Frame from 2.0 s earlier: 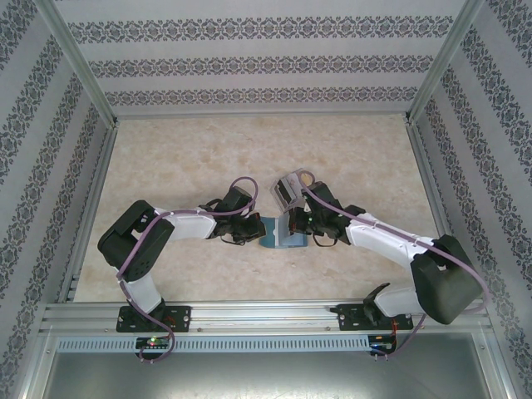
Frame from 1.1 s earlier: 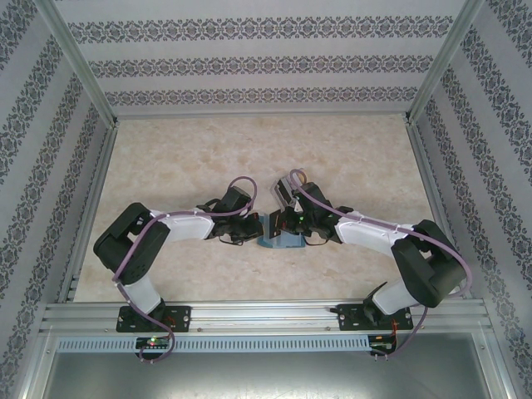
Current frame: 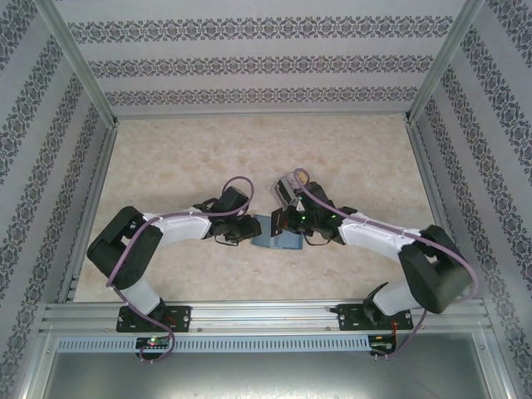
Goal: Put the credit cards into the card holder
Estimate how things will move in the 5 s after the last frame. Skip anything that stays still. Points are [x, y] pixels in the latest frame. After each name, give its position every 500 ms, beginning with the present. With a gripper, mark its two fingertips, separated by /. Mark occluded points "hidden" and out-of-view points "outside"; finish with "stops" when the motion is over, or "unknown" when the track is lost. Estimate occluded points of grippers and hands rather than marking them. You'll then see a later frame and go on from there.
black credit card: [277, 223] [277, 225] [277, 227] [276, 227] [275, 227] [273, 228] [268, 228] stops
robot's right gripper: [280, 222]/[280, 222] [299, 221]/[300, 221] [284, 227]/[284, 227] [279, 227]/[279, 227] [279, 230]/[279, 230] [276, 227]/[276, 227] [272, 230]/[272, 230] stops

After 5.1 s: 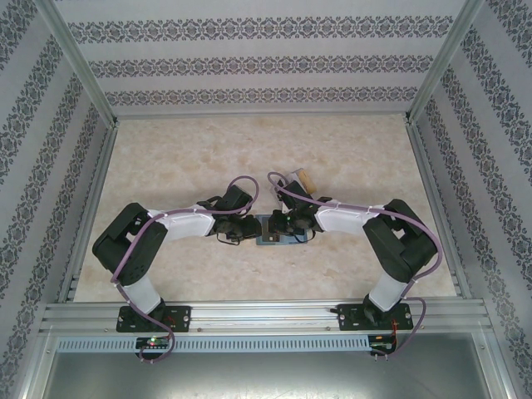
robot's left gripper: [253, 235]/[259, 234] [253, 235]/[258, 234] [254, 235]/[258, 235] [253, 235]/[258, 234] [254, 223]/[261, 222] [275, 225]/[279, 223] [268, 219]/[276, 217] [267, 201]/[279, 196] [263, 202]/[277, 196] stops
robot's right gripper: [272, 229]/[276, 229] [278, 226]/[283, 226] [274, 226]/[278, 226] [270, 224]/[275, 225] [289, 226]/[293, 227] [293, 226]/[296, 226] [303, 199]/[312, 200] [295, 181]/[304, 179] [292, 186]/[302, 181] [295, 184]/[305, 179] [297, 183]/[305, 178]

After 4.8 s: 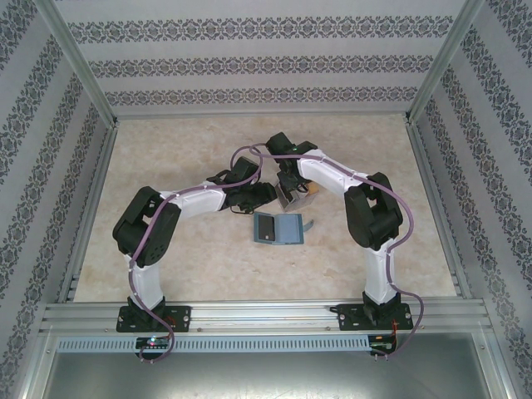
pale pink credit card: hidden [290, 193] [297, 189] [295, 187] [289, 185] [286, 185] [279, 200] [271, 222] [271, 228] [273, 226] [276, 226]
robot's left gripper: [260, 204]/[273, 197] [260, 204]/[273, 198] [260, 204]/[273, 198] [258, 198]/[273, 191] [275, 193]/[284, 183] [281, 186]/[284, 183] [279, 189]/[279, 189] [269, 224]/[269, 224] [268, 225]/[269, 224] [268, 223]/[268, 223] [273, 224]/[273, 224]
robot's right gripper: [296, 183]/[305, 178] [298, 182]/[305, 178] [300, 177]/[301, 177] [305, 174]/[305, 174] [295, 182]/[295, 182] [293, 183]/[293, 183] [293, 190]/[295, 192] [292, 217]/[295, 219] [298, 225]/[302, 226] stops

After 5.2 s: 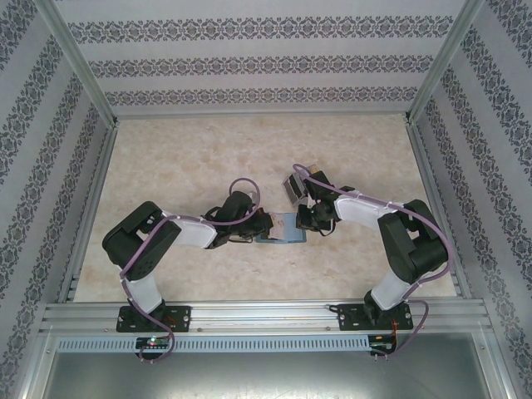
pale pink credit card: [277, 226] [280, 226] [283, 225] [287, 225] [288, 227] [289, 228] stops
robot's left gripper: [272, 224]/[273, 224] [271, 224]/[272, 224] [278, 223]/[278, 222] [282, 224]/[285, 223] [281, 226]/[288, 223] [283, 226]/[293, 223] [282, 227]/[296, 225] [283, 228]/[296, 226] [278, 224]/[298, 222] [272, 198]/[290, 192] [277, 192]/[293, 185]
robot's right gripper: [300, 226]/[304, 227] [300, 226]/[303, 227] [300, 226]/[304, 227] [300, 226]/[304, 227] [303, 224]/[308, 225] [305, 227]/[306, 227] [305, 227]/[306, 227] [304, 226]/[305, 227] [311, 208]/[318, 212] [323, 174]/[334, 176] [320, 176]/[331, 177]

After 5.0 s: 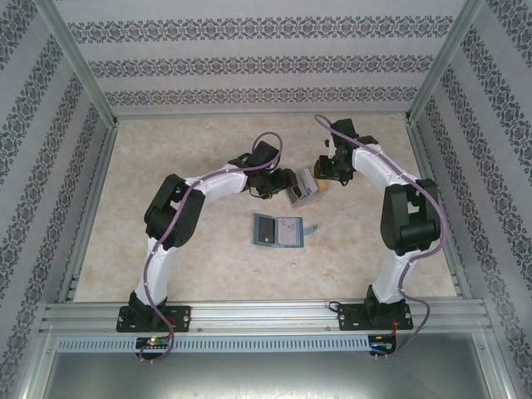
robot's right gripper: [320, 176]/[331, 177] [316, 175]/[324, 177] [318, 174]/[322, 175] [313, 173]/[318, 175] [305, 175]/[312, 177] [305, 174]/[312, 176] [305, 171]/[312, 174] [306, 172]/[311, 173] [307, 171]/[310, 172] [309, 171]/[311, 172] [308, 167]/[316, 170]

